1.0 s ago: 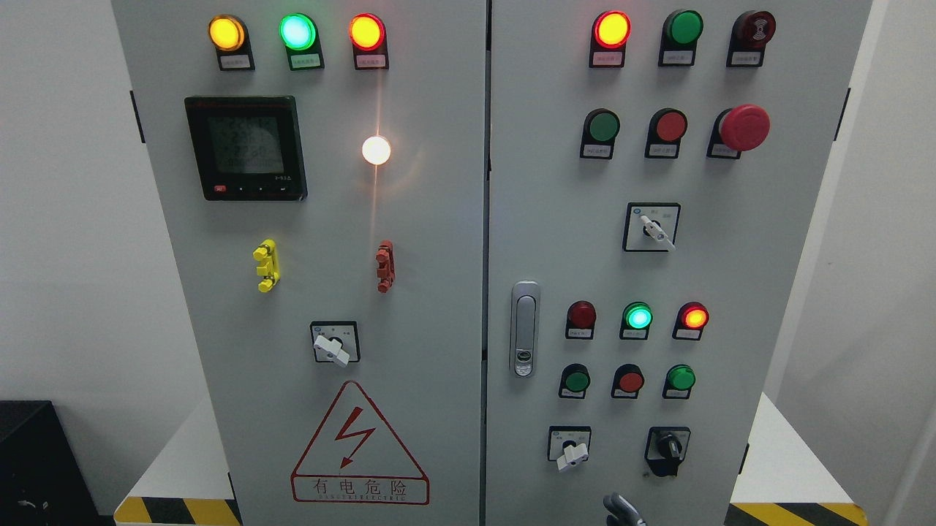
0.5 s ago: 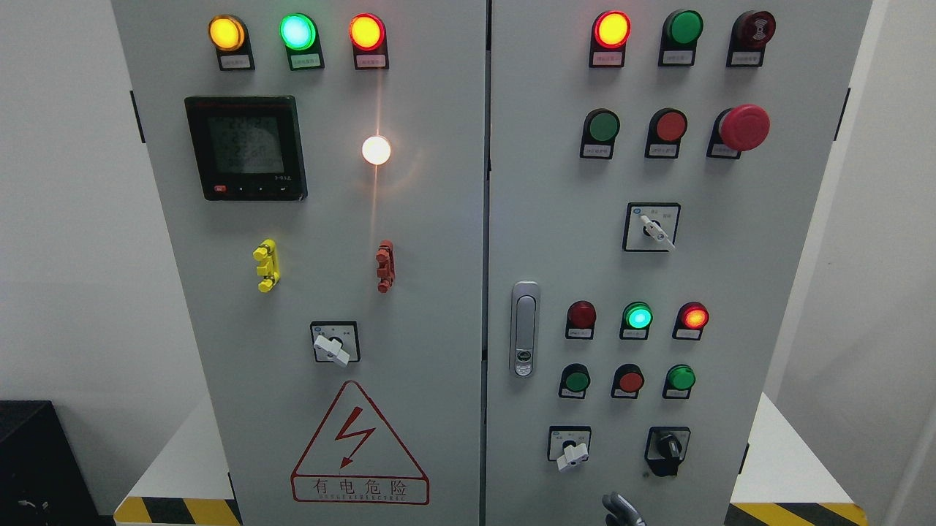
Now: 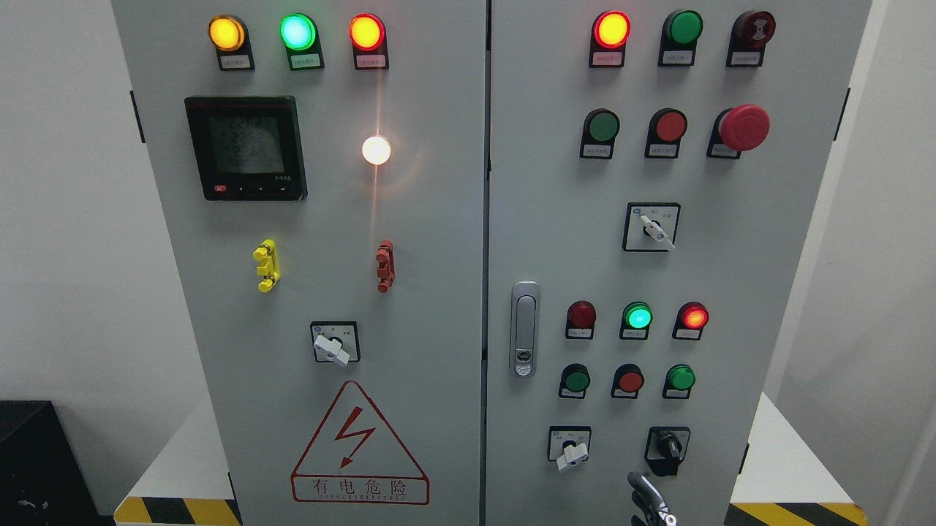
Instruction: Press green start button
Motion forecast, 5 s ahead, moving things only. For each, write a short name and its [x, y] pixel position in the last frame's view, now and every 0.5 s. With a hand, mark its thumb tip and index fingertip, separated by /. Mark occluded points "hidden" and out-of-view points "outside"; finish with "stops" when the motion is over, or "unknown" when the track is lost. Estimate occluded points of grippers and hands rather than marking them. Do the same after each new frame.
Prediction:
robot hand: [597, 525]/[632, 476] [585, 525]/[626, 469] [573, 523]/[614, 453] [561, 520]/[603, 438] [551, 516]/[594, 425] [554, 491]/[592, 406] [550, 473]/[585, 392] [543, 464]/[579, 382] [541, 460]/[576, 380] [540, 461]/[574, 381] [545, 466]/[575, 388]

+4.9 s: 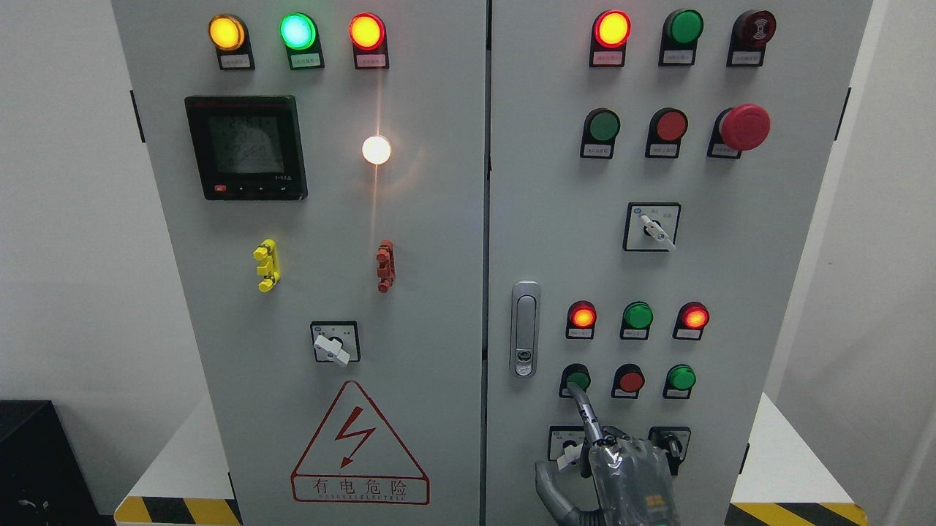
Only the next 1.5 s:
robot hand: [541, 465]/[572, 384] [560, 473]/[589, 400] [565, 495]/[616, 412] [591, 520]/[627, 425]

